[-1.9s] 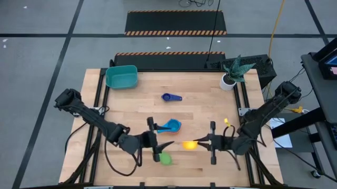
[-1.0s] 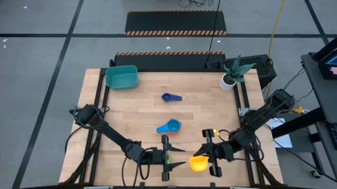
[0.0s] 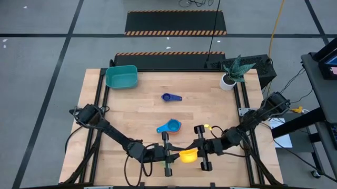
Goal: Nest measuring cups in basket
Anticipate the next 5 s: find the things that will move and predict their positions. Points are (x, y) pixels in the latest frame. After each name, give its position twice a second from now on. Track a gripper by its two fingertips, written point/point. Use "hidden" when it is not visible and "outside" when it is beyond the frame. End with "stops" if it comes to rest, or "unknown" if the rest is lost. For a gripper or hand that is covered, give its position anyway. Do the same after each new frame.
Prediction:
yellow measuring cup: (189, 155) (187, 155) (174, 146) (169, 138) (169, 138) (170, 139) (171, 140) (172, 141) (178, 144) (184, 149) (186, 150)
robot's left gripper: (187, 150)/(187, 152) (187, 151)/(187, 151) (167, 138)/(167, 139) (158, 133)/(158, 134) (157, 134)/(158, 135) (157, 135)/(157, 135) (158, 134)/(158, 136) (154, 129)/(156, 135) (155, 132)/(157, 137) (166, 140)/(167, 147) (171, 146)/(173, 153)
robot's right gripper: (185, 151)/(185, 151) (184, 150)/(184, 150) (182, 141)/(183, 135) (179, 139)/(180, 133) (179, 137)/(180, 131) (177, 137)/(177, 135) (176, 137)/(176, 137) (182, 142)/(182, 142) (191, 143)/(191, 143) (196, 145)/(196, 145) (199, 150)/(199, 150)

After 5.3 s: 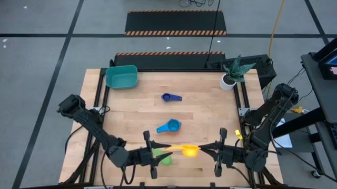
yellow measuring cup: (187, 150) (187, 151) (181, 146) (175, 136) (172, 128) stops
robot's left gripper: (171, 147)/(173, 153) (171, 150)/(171, 151) (166, 144)/(166, 144) (162, 138)/(162, 138) (165, 130)/(165, 130) (167, 128)/(167, 128) (168, 127)/(168, 127) (168, 125)/(167, 127) (165, 126)/(163, 131) (160, 125)/(159, 131) (155, 124)/(154, 130)
robot's right gripper: (199, 148)/(199, 148) (199, 148)/(199, 148) (200, 146)/(200, 143) (205, 147)/(206, 144) stops

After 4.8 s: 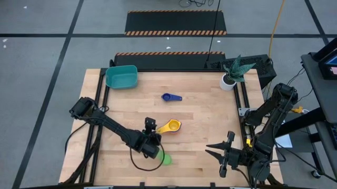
robot's left gripper: (156, 125)/(155, 131) (151, 122)/(151, 128) (155, 129)/(156, 137) (158, 124)/(160, 133) (160, 127)/(161, 132) (160, 124)/(162, 134) (153, 134)/(154, 143) (147, 145)/(148, 156) (148, 148)/(146, 157) (151, 149)/(147, 152) (153, 147)/(149, 148)

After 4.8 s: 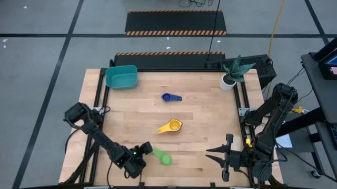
green measuring cup: (163, 156) (163, 156) (163, 156) (164, 157) (169, 149) (173, 140) (175, 138) (174, 134) (173, 129) (172, 127) (172, 126)
robot's left gripper: (151, 147)/(148, 149) (155, 147)/(150, 147) (155, 148)/(151, 149) (154, 150)/(153, 150) (161, 150)/(161, 150) (160, 146)/(160, 147) (163, 148)/(163, 148) (161, 140)/(161, 140) (162, 136)/(162, 136) (161, 134)/(161, 135) (161, 132)/(161, 133)

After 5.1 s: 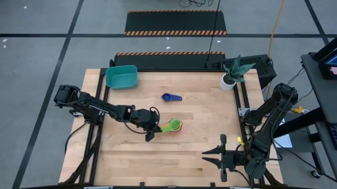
robot's left gripper: (161, 131)/(161, 132) (161, 128)/(161, 131) (162, 125)/(163, 131) (158, 125)/(161, 136) (161, 126)/(164, 139) (161, 125)/(164, 135) (161, 127)/(163, 133) (162, 128)/(163, 133) (157, 126)/(159, 136) (148, 125)/(151, 134) (148, 124)/(150, 131)
robot's right gripper: (202, 158)/(202, 154) (202, 158)/(202, 154) (202, 158)/(202, 154) (202, 157)/(202, 154) (202, 157)/(202, 153) (202, 157)/(202, 153) (202, 157)/(202, 153) (198, 150)/(198, 146) (191, 128)/(192, 125) (184, 105)/(186, 99) (177, 101)/(179, 94)

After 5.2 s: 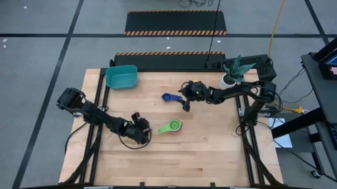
dark blue measuring cup: (171, 97) (171, 97) (171, 97) (171, 97) (172, 96) (176, 103) (183, 117) (187, 125) (187, 124) (185, 120) (190, 119)
robot's left gripper: (149, 123)/(151, 130) (149, 123)/(151, 129) (149, 123)/(152, 129) (150, 123)/(152, 129) (150, 122)/(153, 128) (152, 120)/(155, 126) (154, 118)/(157, 125) (160, 115)/(163, 123) (159, 123)/(161, 132) (163, 125)/(165, 133) (172, 123)/(175, 131)
robot's right gripper: (176, 99)/(178, 91) (176, 101)/(179, 93) (176, 99)/(178, 95) (176, 99)/(177, 96) (177, 98)/(178, 94) (183, 106)/(184, 102) (191, 121)/(191, 116) (195, 130)/(196, 125) (192, 132)/(193, 128) (189, 130)/(190, 125) (194, 126)/(196, 121)

